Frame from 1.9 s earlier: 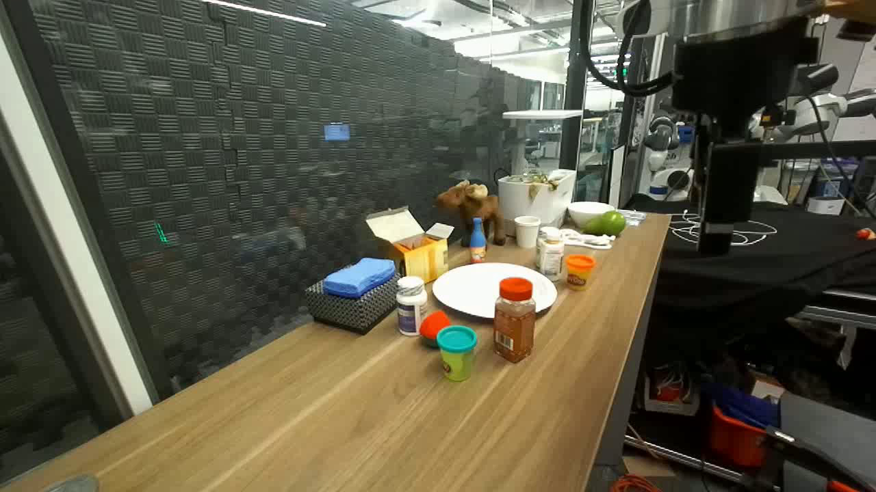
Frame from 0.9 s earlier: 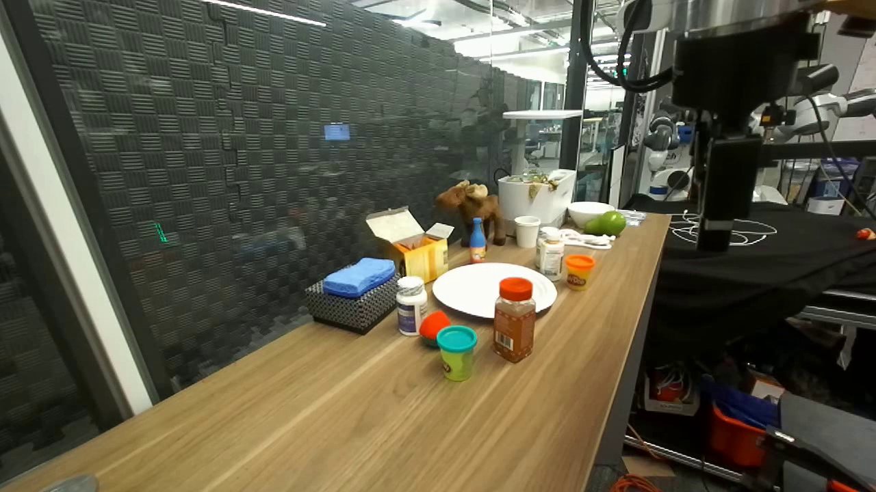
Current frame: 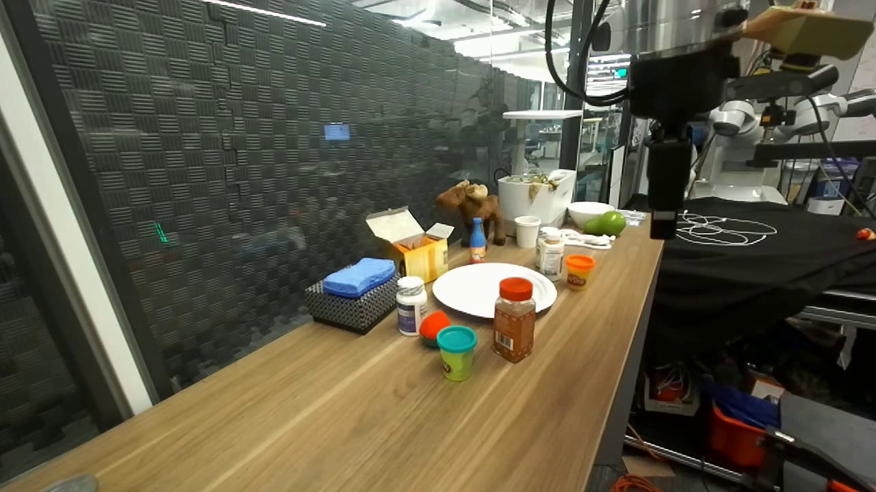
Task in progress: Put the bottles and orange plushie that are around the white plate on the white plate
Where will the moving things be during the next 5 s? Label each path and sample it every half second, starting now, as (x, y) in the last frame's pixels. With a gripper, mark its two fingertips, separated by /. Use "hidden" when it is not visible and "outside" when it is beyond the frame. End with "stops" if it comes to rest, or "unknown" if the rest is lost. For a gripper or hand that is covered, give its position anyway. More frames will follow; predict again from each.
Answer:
white pill bottle with pale yellow label: (552, 257) (552, 257) (552, 257) (552, 257) (552, 257) (552, 257) (550, 256) (541, 247) (517, 231) (490, 245) (469, 258)
gripper: (666, 199)/(663, 235) (646, 181)/(635, 209) (594, 177)/(571, 201) (585, 199)/(559, 221) (572, 215)/(543, 232) (565, 232)/(535, 249) (560, 240)/(545, 248) (551, 232)/(538, 239) (522, 201)/(510, 210) (496, 220)/(485, 230) (474, 239)/(464, 247)

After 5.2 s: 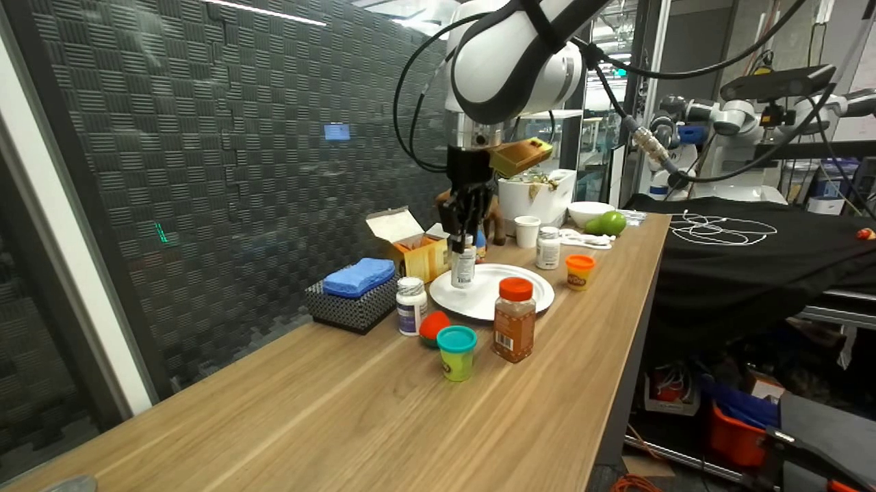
white pill bottle with grey label: (547, 249) (547, 249) (547, 249) (547, 249) (547, 249) (547, 249) (546, 246) (537, 228) (517, 226) (488, 236) (476, 257)
gripper: (470, 243)/(459, 251) (472, 255)/(458, 267) (492, 223)/(467, 241) (554, 202)/(523, 218) (580, 219)/(544, 231) (576, 226)/(540, 234) (564, 235)/(543, 240) (558, 228)/(541, 232) (524, 196)/(508, 201) (501, 217)/(486, 223) (488, 240)/(474, 245)

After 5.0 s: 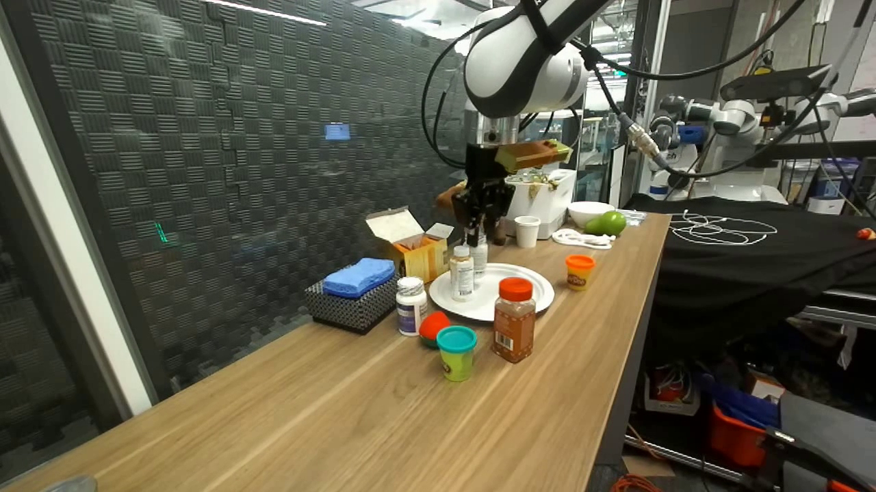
orange Play-Doh tub: (579, 272) (579, 272) (579, 272) (579, 272) (579, 272) (579, 272) (579, 272) (579, 272) (580, 272) (567, 260) (539, 234)
gripper: (488, 240)/(474, 245) (487, 249)/(473, 255) (494, 233)/(466, 245) (535, 222)/(501, 232) (587, 231)/(550, 243) (603, 238)/(564, 249) (604, 248)/(564, 255) (608, 259)/(568, 265) (605, 267)/(570, 273) (592, 268)/(570, 271) (566, 226)/(546, 232)

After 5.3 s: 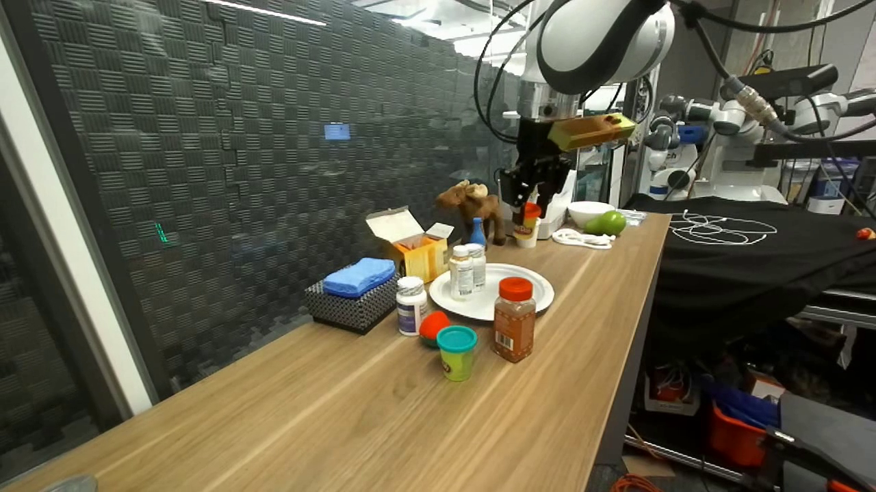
orange Play-Doh tub: (524, 220) (511, 241) (501, 258) (497, 266) stops
gripper: (540, 217)/(520, 224) (523, 245)/(505, 251) (512, 257)/(496, 263) (508, 264)/(492, 271) (510, 251)/(485, 263) (506, 228)/(480, 240) (498, 226)/(466, 240) (470, 240)/(443, 264) (450, 253)/(427, 278) (433, 265)/(410, 291) (418, 270)/(394, 295)

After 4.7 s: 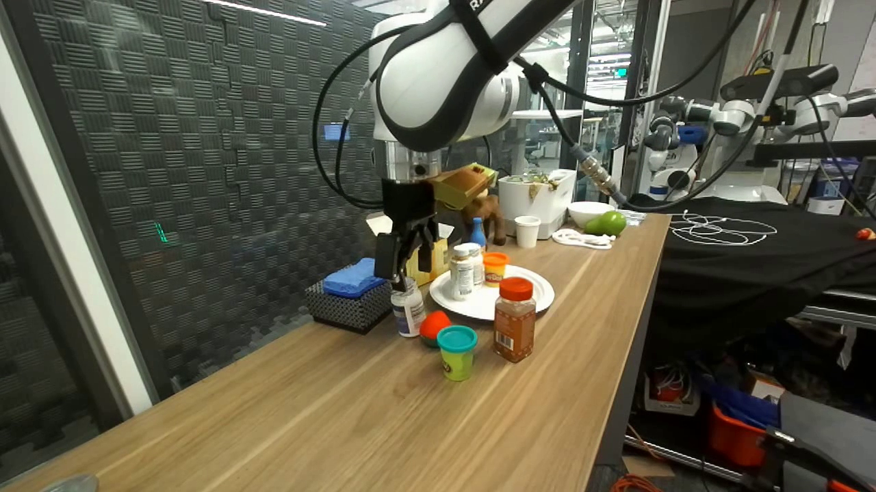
white pill bottle with purple label: (408, 307) (412, 309) (412, 309) (412, 309) (413, 309) (413, 309) (419, 287) (453, 263) (489, 277) (499, 275) (496, 284)
gripper: (424, 271)/(401, 296) (415, 267)/(390, 291) (412, 267)/(387, 292) (417, 272)/(392, 297) (423, 271)/(402, 291) (421, 281)/(409, 293) (428, 261)/(415, 272) (461, 236)/(449, 245) (498, 250)/(485, 260) (510, 247)/(496, 257) (509, 261)/(495, 271)

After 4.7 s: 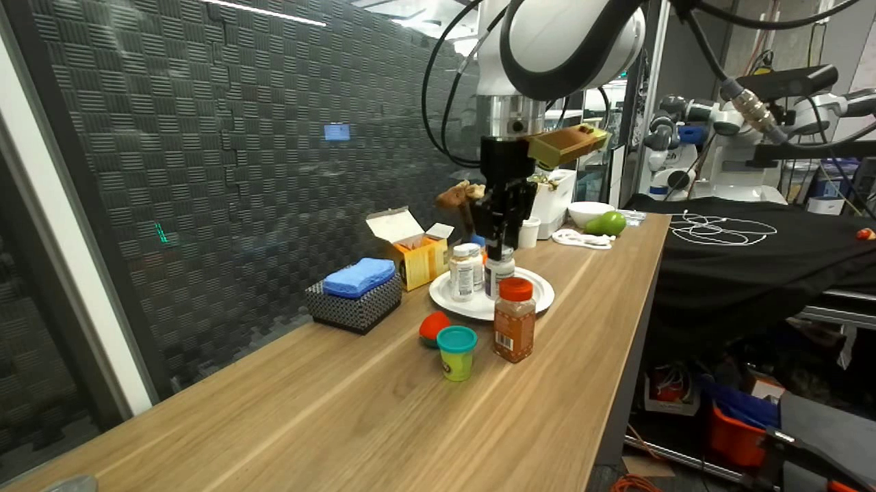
white pill bottle with purple label: (500, 275) (494, 289) (480, 287) (467, 284) stops
gripper: (510, 248)/(496, 258) (505, 266)/(491, 276) (485, 263)/(470, 273) (476, 262)/(457, 275) (470, 241)/(437, 263) (468, 262)/(437, 289) (464, 290)/(440, 319) (447, 292)/(422, 318) (445, 308)/(421, 337) (443, 324)/(428, 344) (436, 321)/(424, 335)

